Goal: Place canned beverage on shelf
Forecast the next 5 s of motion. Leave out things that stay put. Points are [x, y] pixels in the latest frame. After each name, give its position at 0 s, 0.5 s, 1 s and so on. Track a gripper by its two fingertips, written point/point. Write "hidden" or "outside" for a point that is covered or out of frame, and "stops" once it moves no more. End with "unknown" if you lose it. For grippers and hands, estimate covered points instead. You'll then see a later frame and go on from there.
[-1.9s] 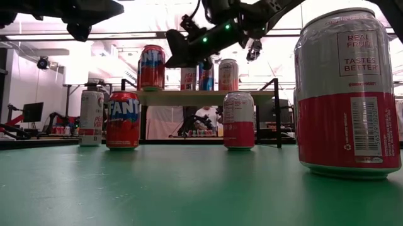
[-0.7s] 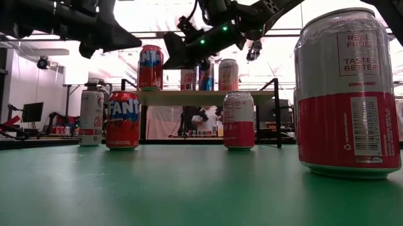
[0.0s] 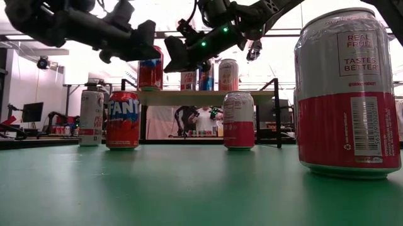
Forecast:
robot's left gripper: [158, 55]/[158, 55] [153, 60]/[153, 60] [148, 37]/[148, 37] [141, 50]/[141, 50] [144, 58]/[144, 58] [144, 58]/[144, 58] [149, 58]/[149, 58] [147, 59]/[147, 59] [146, 51]/[146, 51] [139, 29]/[139, 29] [140, 58]/[140, 58]
robot's right gripper: [166, 71]/[166, 72] [168, 75]/[168, 75] [164, 66]/[164, 66] [159, 67]/[160, 67] [159, 63]/[159, 63] [159, 64]/[159, 64] [160, 66]/[160, 66] [161, 68]/[161, 68] [168, 58]/[168, 58] [187, 25]/[187, 25] [187, 30]/[187, 31]

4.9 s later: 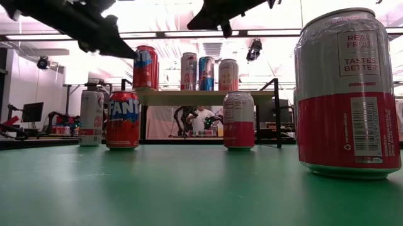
robot's left gripper: [136, 57]/[136, 57] [145, 63]/[145, 63] [141, 67]/[141, 67] [146, 68]/[146, 68] [144, 73]/[144, 73] [144, 73]/[144, 73] [144, 52]/[144, 52] outside outside outside outside
robot's right gripper: [188, 29]/[188, 29] [187, 31]/[187, 32] [187, 32]/[187, 33] [192, 43]/[192, 43] [192, 43]/[192, 43] [192, 43]/[192, 43] [184, 39]/[184, 40] [163, 49]/[163, 49] [149, 42]/[149, 42] [150, 45]/[150, 45] [133, 45]/[133, 45]

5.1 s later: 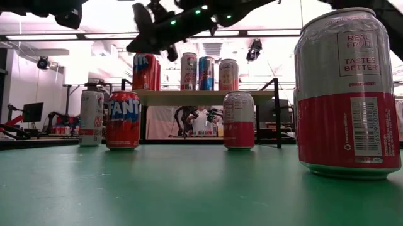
robot's right gripper: [128, 50]/[129, 50] [131, 66]/[131, 66] [137, 69]/[137, 69] [139, 74]/[139, 74] [148, 78]/[148, 78] [148, 80]/[148, 80] [151, 80]/[151, 80] [145, 70]/[145, 70] [163, 17]/[163, 17] [186, 14]/[186, 15] [224, 14]/[224, 14]

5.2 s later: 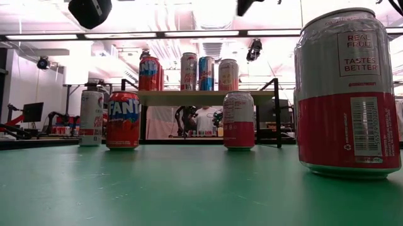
blue and silver Red Bull can: hidden hidden hidden hidden hidden hidden hidden hidden hidden [269, 1] [231, 3]
robot's right gripper: [243, 12]/[243, 12] outside outside outside outside outside outside outside outside outside outside

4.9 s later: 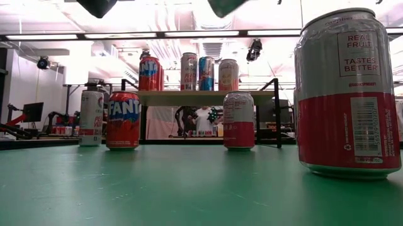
blue and silver Red Bull can: [234, 0] [216, 11] [191, 13] [173, 11] [168, 6] hidden hidden hidden hidden hidden hidden
robot's left gripper: outside outside [169, 31]/[164, 16] [171, 34]/[169, 27] [166, 31]/[168, 25] outside outside outside outside outside outside

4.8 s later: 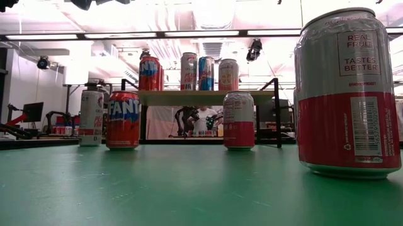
blue and silver Red Bull can: hidden hidden [178, 1] [186, 19] [188, 33] [196, 50] [198, 58] [203, 61] [209, 64] [206, 65] [200, 67]
robot's left gripper: outside outside [132, 1]/outside [132, 3]/outside [132, 3]/outside [132, 3]/outside [132, 0]/outside [129, 4]/outside stops
robot's right gripper: outside outside outside [178, 4]/[186, 12] [178, 22]/[185, 29] [186, 39]/[193, 44] [189, 48]/[196, 54] [195, 48]/[203, 54] [200, 56]/[209, 60] [195, 59]/[204, 63] [190, 60]/[200, 65]

